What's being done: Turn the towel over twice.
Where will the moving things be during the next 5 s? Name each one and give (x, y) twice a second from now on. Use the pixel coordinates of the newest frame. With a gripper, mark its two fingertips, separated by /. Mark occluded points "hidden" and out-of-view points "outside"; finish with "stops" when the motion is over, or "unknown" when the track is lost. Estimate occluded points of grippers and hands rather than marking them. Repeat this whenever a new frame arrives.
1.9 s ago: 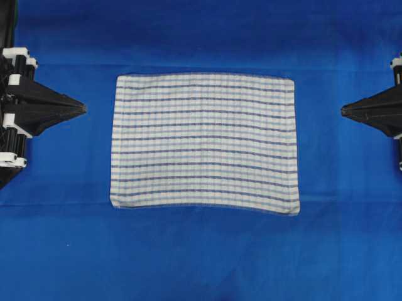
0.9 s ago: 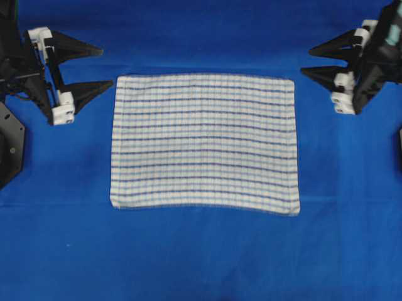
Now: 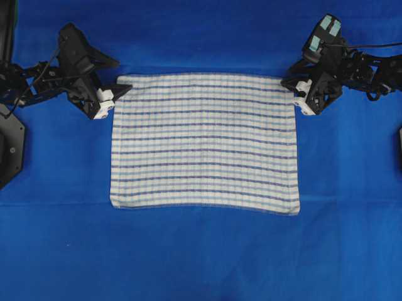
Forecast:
blue-striped white towel: (204, 141) (205, 138) (206, 125) (211, 59) (212, 24) (214, 41) (216, 75) (215, 106) (213, 126) (213, 127) (213, 129)
robot's left gripper: (117, 62)/(131, 88) (123, 76)/(124, 79) (127, 56)/(129, 59) outside outside (110, 8)/(112, 13) (119, 104)/(120, 108) (120, 164)/(120, 168) (120, 189)/(120, 193) (122, 181)/(119, 201) (124, 136)/(120, 176)
robot's right gripper: (281, 90)/(295, 66) (285, 82)/(290, 74) (289, 58)/(295, 50) outside outside (327, 10)/outside (317, 105)/(321, 95) (312, 160)/(315, 150) (304, 185)/(306, 174) (297, 193)/(301, 168) (296, 170)/(296, 131)

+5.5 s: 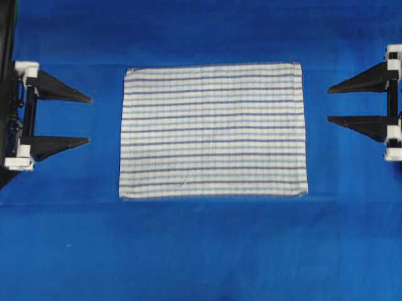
blue-striped white towel: (214, 131) (214, 131) (214, 131) (214, 131) (214, 131) (213, 122) (213, 111) (220, 60) (225, 24) (223, 36) (218, 76)
robot's left gripper: (91, 98)/(88, 144) (90, 91)/(89, 136) (108, 60)/(119, 97) (117, 47)/(133, 76) (123, 52)/(138, 79) (128, 68)/(129, 71) (130, 49)/(132, 52) outside outside outside (122, 102)/(123, 107)
robot's right gripper: (331, 130)/(332, 84) (329, 125)/(331, 80) (308, 79)/(322, 46) (290, 70)/(307, 44) (288, 75)/(305, 52) (293, 67)/(298, 59) (294, 51)/(300, 43) outside outside outside (313, 110)/(318, 99)

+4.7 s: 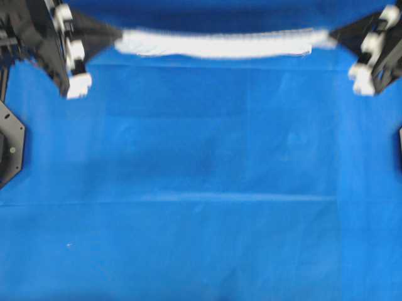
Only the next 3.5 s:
blue-striped white towel: (221, 45) (215, 95) (214, 112) (212, 130) (212, 135) stops
robot's left gripper: (121, 31)/(123, 36) (121, 133)/(122, 137) (126, 186)/(125, 191) (125, 188)/(124, 192) (127, 173)/(123, 208) (125, 133)/(120, 172) (88, 76)/(90, 119) (84, 70)/(87, 112)
robot's right gripper: (329, 41)/(337, 30) (308, 141)/(312, 130) (304, 192)/(307, 181) (300, 197)/(303, 186) (290, 203)/(299, 168) (297, 158)/(304, 115) (339, 101)/(352, 55) (341, 98)/(354, 53)

